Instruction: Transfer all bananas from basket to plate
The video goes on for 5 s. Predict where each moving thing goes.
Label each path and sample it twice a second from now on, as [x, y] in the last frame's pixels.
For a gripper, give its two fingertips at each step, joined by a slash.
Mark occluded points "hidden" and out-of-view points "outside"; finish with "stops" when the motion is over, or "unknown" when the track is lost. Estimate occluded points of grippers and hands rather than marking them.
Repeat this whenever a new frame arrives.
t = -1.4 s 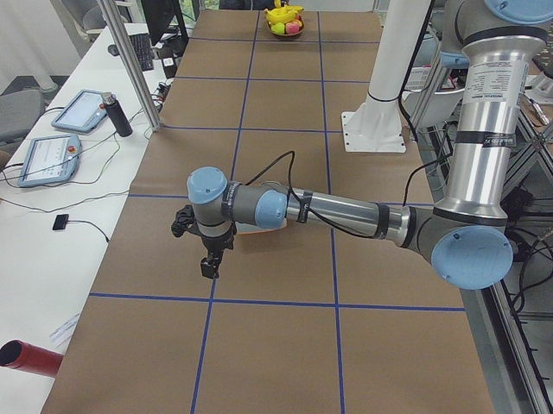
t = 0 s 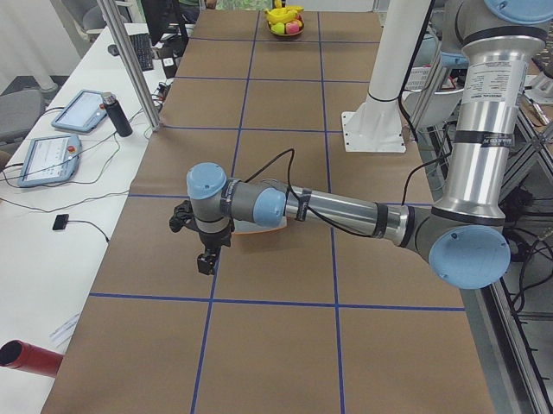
robot's left gripper: [212, 272]/[227, 247] [209, 270]/[225, 246] [205, 263]/[221, 239] [204, 263]/[221, 238] stops
robot's right gripper: [283, 8]/[283, 1] [283, 8]/[282, 1] [283, 8]/[283, 1] outside outside outside outside outside [277, 2]/outside stops

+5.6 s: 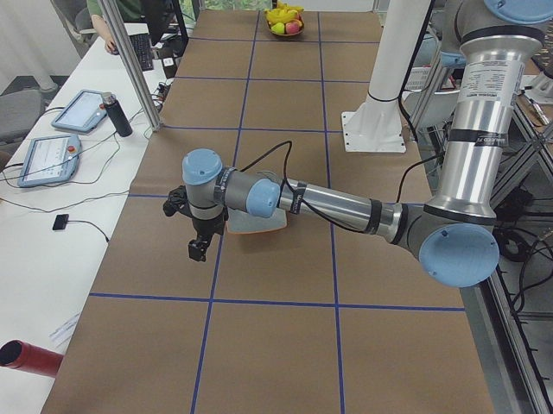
robot's left gripper: [203, 259]/[219, 235] [202, 258]/[219, 235] [203, 258]/[219, 235] [203, 259]/[220, 235] [203, 259]/[220, 235] [203, 258]/[219, 234] [203, 258]/[219, 234] [203, 259]/[220, 235] [204, 260]/[221, 236] [203, 257]/[218, 233] [194, 237]/[209, 214]
robot's right gripper: [275, 7]/outside [276, 8]/outside [276, 8]/[280, 1] [276, 8]/[279, 2] [277, 8]/[280, 2] [277, 8]/[279, 4] [276, 7]/[277, 3] [275, 3]/outside outside outside outside

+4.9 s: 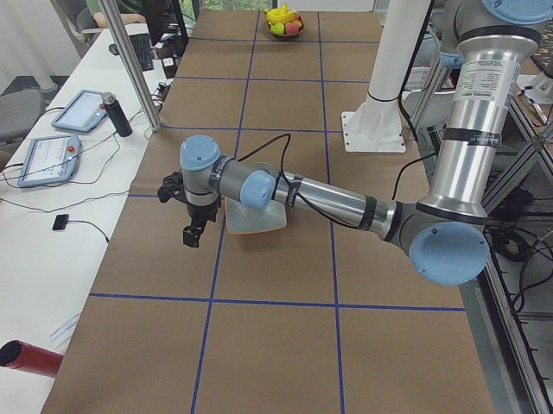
yellow banana: hidden hidden [261, 47] hidden hidden hidden hidden [271, 59] [273, 59] [275, 60] [273, 69]
robot's left gripper: [196, 245]/[212, 222] [196, 203]/[207, 182] [215, 149]/[220, 129] [236, 112]/[233, 90] [256, 88]/[249, 66] [269, 73]/[261, 52] [275, 73]/[267, 52] [277, 74]/[269, 54] [280, 72]/[273, 53] [280, 70]/[277, 59] [281, 70]/[278, 61]
robot's right gripper: outside [234, 8]/[238, 7] [240, 34]/[244, 33] [253, 56]/[257, 55] [257, 64]/[260, 63] [255, 61]/[259, 61] [254, 58]/[258, 59] [256, 57]/[260, 57] [256, 57]/[260, 57] [257, 56]/[261, 57] [255, 52]/[264, 53]

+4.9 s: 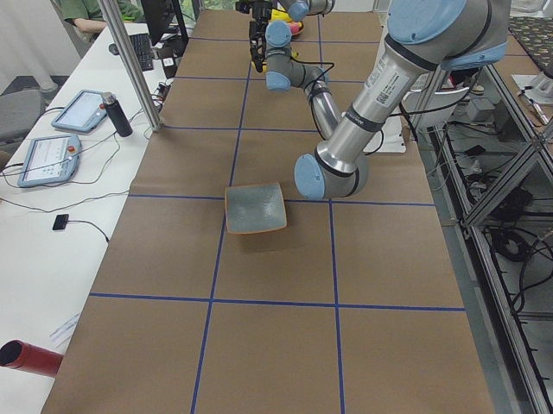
yellow banana: [276, 60] [266, 92] [256, 124] [250, 151] [245, 176] [240, 201] [242, 206] [245, 206] [249, 206] [252, 208] [254, 209]
robot's left gripper: [281, 70]/[278, 61] [280, 77]/[277, 68] [274, 121]/[270, 113] [263, 166]/[256, 158] [256, 187]/[249, 180] [258, 202]/[252, 195] [261, 205]/[251, 192] [259, 197]/[247, 177] [235, 187]/[227, 166] [231, 181]/[224, 162] [230, 179]/[223, 159]
robot's right gripper: [255, 53]/[263, 54] [250, 46]/[261, 48] [243, 38]/[254, 40] [241, 36]/[251, 37] [241, 36]/[251, 37] [240, 35]/[251, 37] [240, 34]/[250, 36] [238, 30]/[248, 31] [241, 24]/[247, 21] [248, 15]/[250, 8] [256, 16]/[259, 7]

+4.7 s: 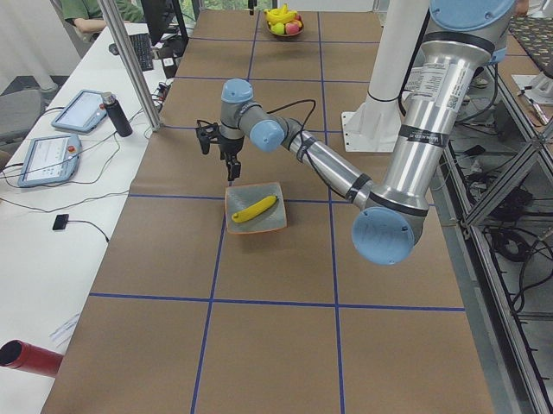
robot's right gripper: [251, 15]/[254, 7] [260, 17]/[263, 7] [272, 18]/[270, 7] [280, 21]/[276, 12] [286, 20]/[280, 10] [289, 19]/[282, 9] [292, 19]/[285, 10] [293, 20]/[286, 11] [293, 21]/[287, 14] stops

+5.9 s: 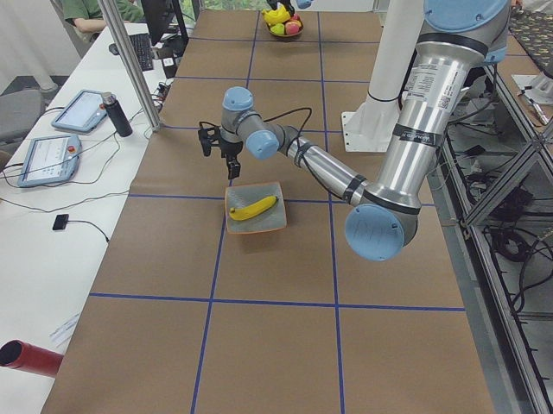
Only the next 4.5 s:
yellow banana: [275, 13] [274, 12] [272, 11] [269, 9] [255, 4] [251, 17] [251, 39] [251, 58] [258, 68] [264, 79]
robot's left gripper: [230, 178]/[224, 159] [232, 178]/[225, 158] [233, 179]/[227, 159] [235, 180]/[228, 161] [234, 175]/[228, 156] [230, 163]/[224, 144] [233, 140]/[227, 120] [245, 118]/[243, 97] [261, 99]/[261, 78] [267, 91]/[268, 70]
robot's right gripper: [292, 17]/[289, 13] [291, 14]/[288, 10] [289, 12]/[286, 8] [286, 6]/[283, 1] [272, 4]/outside [257, 20]/[255, 16] [260, 47]/[258, 43] [273, 62]/[270, 59] [280, 73]/[276, 71] [286, 75]/[281, 73]

